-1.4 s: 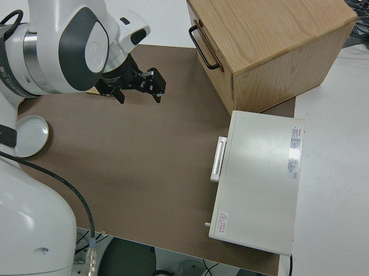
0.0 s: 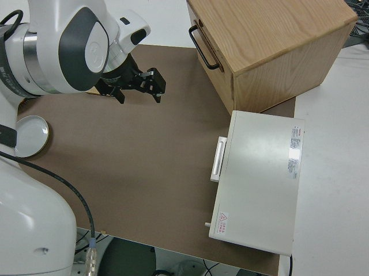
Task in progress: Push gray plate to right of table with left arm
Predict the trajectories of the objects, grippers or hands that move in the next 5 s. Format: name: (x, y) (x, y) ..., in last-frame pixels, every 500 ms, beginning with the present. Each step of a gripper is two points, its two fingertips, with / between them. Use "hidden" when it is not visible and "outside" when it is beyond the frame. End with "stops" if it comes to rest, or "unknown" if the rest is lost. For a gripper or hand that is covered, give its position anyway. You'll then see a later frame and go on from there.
gray plate: (29, 136) (29, 136) (29, 136) (29, 136) (29, 136) (29, 136) (29, 136) (27, 137) (27, 137) (34, 139) (48, 143)
left gripper: outside outside outside outside outside (12, 135)/(3, 142) (12, 137)/(6, 142) (11, 138)/(7, 141) (11, 139)/(8, 140) (17, 141)/(15, 142) (31, 146)/(29, 147)

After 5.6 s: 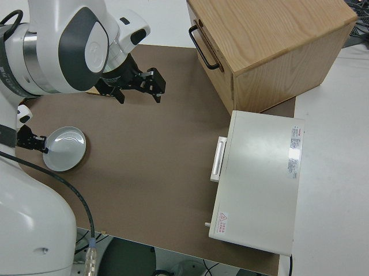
gray plate: (65, 149) (75, 151) (86, 154) (96, 158) (105, 160) (111, 160) (117, 159) stops
left gripper: (47, 151)/(45, 152) (58, 154)/(55, 155) (68, 157)/(66, 158) (78, 162)/(76, 163) (87, 165)/(84, 166) (94, 165)/(90, 167) (101, 165)/(96, 168) (97, 160)/(86, 163) (88, 153)/(70, 157) (63, 136)/(44, 141) (40, 121)/(20, 125)

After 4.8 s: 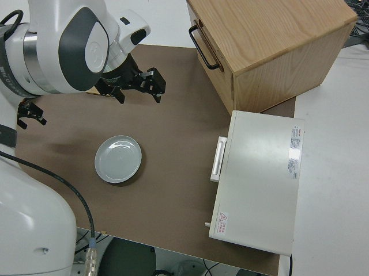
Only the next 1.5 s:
left gripper: (45, 124)/(25, 128) (32, 116)/(12, 120) (22, 112)/(6, 116) (14, 110)/(1, 114)

